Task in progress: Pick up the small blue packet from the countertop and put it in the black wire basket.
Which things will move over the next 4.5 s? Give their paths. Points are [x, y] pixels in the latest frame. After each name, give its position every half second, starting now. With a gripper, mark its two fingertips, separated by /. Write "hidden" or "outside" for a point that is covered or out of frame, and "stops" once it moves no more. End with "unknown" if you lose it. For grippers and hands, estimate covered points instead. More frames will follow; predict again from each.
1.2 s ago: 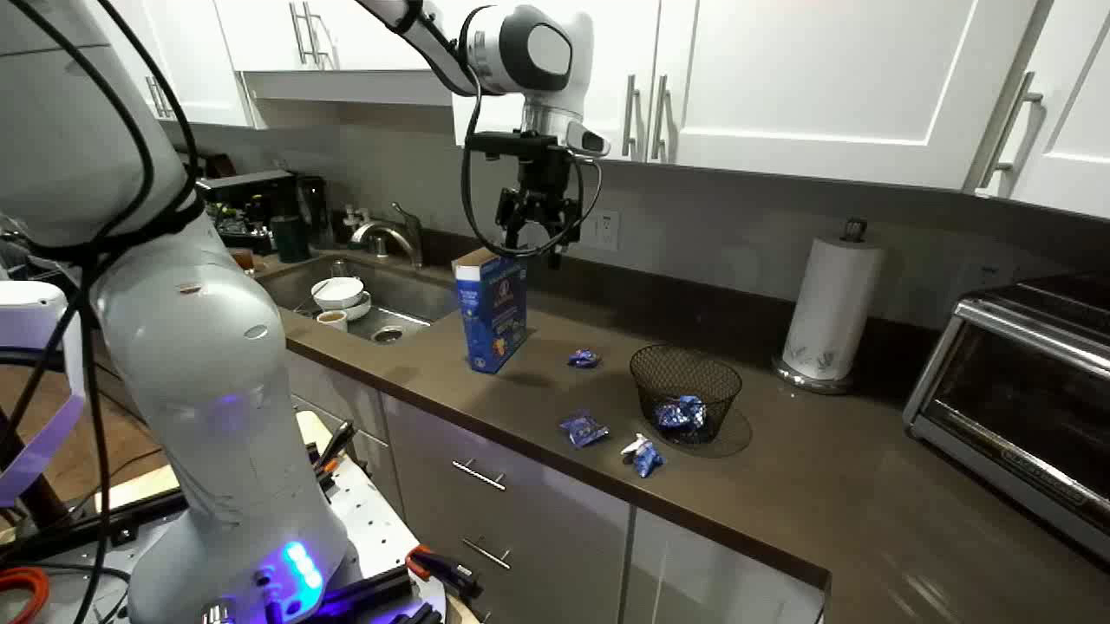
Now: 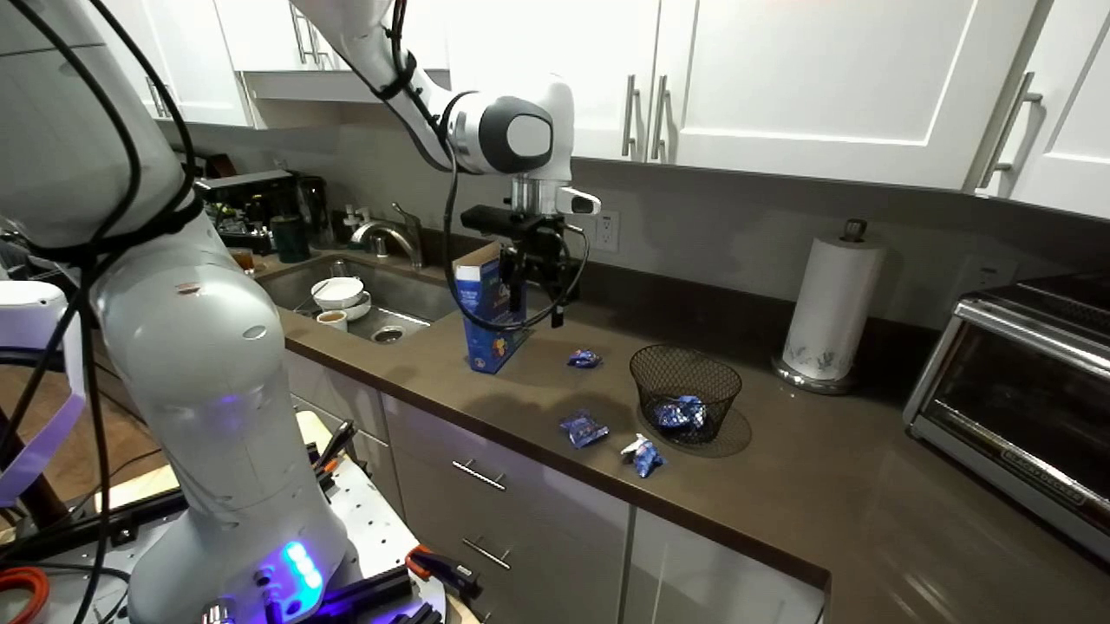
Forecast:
small blue packet: [585, 428] [585, 428] [585, 428] [585, 428] [582, 427] [578, 410] [573, 382] [588, 375] [625, 390] [662, 406]
robot gripper: [513, 314]/[557, 328] [525, 353]/[568, 368] [537, 388]/[579, 406] [546, 401]/[588, 420] [562, 418]/[592, 431] [569, 408]/[588, 417] [569, 380]/[580, 386] [584, 366]/[593, 369] [617, 368]/[630, 368] [650, 369]/[667, 368]

